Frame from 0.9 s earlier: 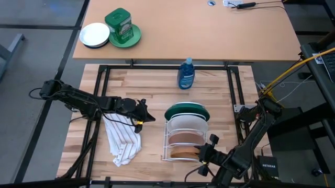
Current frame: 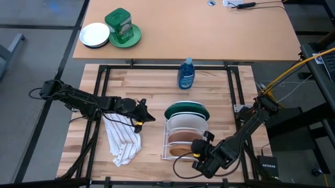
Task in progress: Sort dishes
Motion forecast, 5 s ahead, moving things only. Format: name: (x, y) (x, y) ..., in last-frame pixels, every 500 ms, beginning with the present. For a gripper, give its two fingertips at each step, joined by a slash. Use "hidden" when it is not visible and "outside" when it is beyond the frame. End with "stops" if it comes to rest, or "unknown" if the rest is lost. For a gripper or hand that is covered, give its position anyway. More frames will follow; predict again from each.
robot's left gripper: (155, 120)/(155, 120) (155, 120)/(155, 120) (155, 120)/(155, 120) (155, 120)/(155, 120) (151, 115)/(151, 116) (145, 113)/(145, 113) (144, 107)/(144, 107) (131, 97)/(131, 98) (132, 100)/(132, 100) (132, 94)/(132, 95) (131, 93)/(131, 93)
robot's right gripper: (192, 150)/(193, 147) (194, 154)/(196, 150) (197, 158)/(199, 153) (197, 158)/(198, 153) (196, 160)/(199, 152) (194, 160)/(197, 152) (198, 155)/(200, 147) (210, 128)/(213, 118) (214, 117)/(216, 108) (213, 118)/(210, 109) (206, 103)/(206, 96)

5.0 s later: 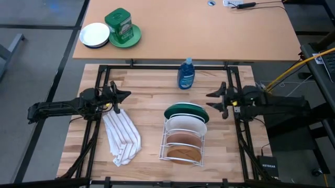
robot's left gripper: (131, 93)/(131, 93) (131, 93)/(131, 93) (132, 94)/(132, 94) (130, 89)/(130, 89) (123, 86)/(123, 86) (126, 94)/(126, 94) stops
robot's right gripper: (206, 103)/(206, 96) (203, 97)/(204, 91) (202, 101)/(202, 96) (204, 101)/(204, 94) (209, 99)/(209, 93) (208, 93)/(211, 87) (207, 94)/(209, 89) (207, 94)/(209, 89) (207, 94)/(209, 89) (207, 94)/(209, 89) (206, 97)/(208, 91)

